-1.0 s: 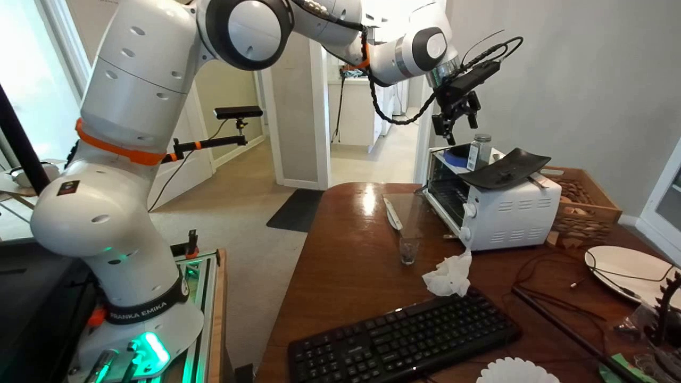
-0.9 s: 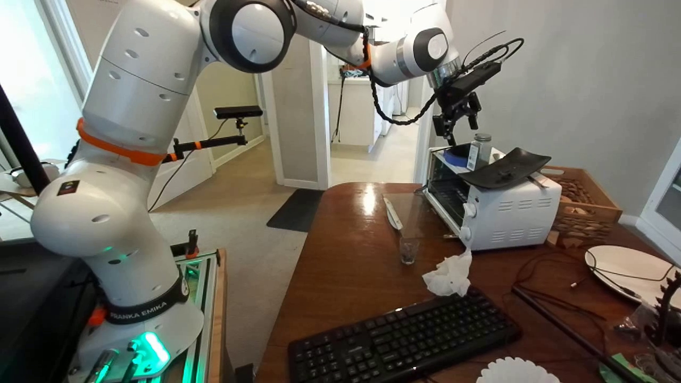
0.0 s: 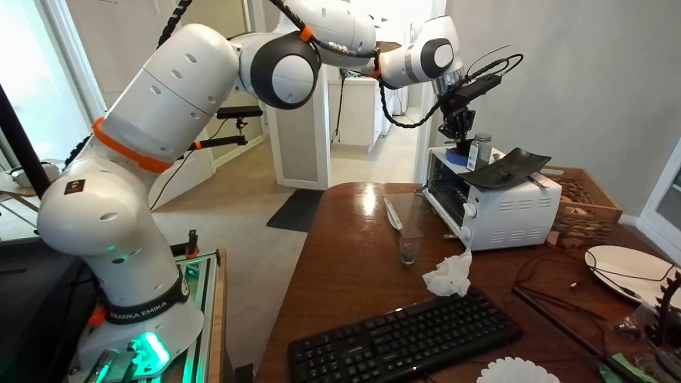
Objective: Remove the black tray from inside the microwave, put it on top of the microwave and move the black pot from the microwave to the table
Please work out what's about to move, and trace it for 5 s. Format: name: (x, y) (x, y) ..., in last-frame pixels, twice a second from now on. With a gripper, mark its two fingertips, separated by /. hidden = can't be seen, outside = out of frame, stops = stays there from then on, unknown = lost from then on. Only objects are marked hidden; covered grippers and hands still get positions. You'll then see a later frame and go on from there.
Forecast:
small black pot: (467, 148) (473, 140) (483, 124) (505, 124) (527, 124) (526, 123) (517, 137) (495, 173) (452, 215) (421, 237) (401, 250)
gripper: (465, 148)/(463, 149) (467, 142)/(467, 142) (475, 126)/(474, 127) (500, 110)/(499, 110) (511, 130)/(510, 130) (510, 127)/(509, 127) (498, 139)/(497, 139) (481, 167)/(480, 167) (436, 213)/(435, 213) (405, 228)/(405, 228) (389, 240)/(389, 240)

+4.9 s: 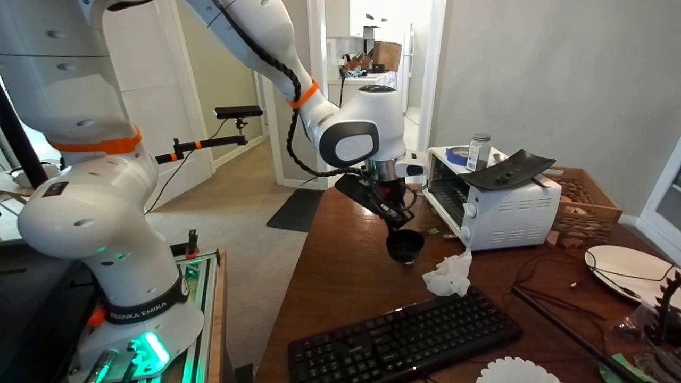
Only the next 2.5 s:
small black pot: (406, 246) (388, 262) (392, 278) (407, 285) (415, 278) (415, 278)
gripper: (395, 236)/(394, 235) (377, 251)/(376, 250) (379, 272)/(379, 271) (400, 273)/(399, 272) (409, 264)/(406, 260) (413, 260)/(401, 248)

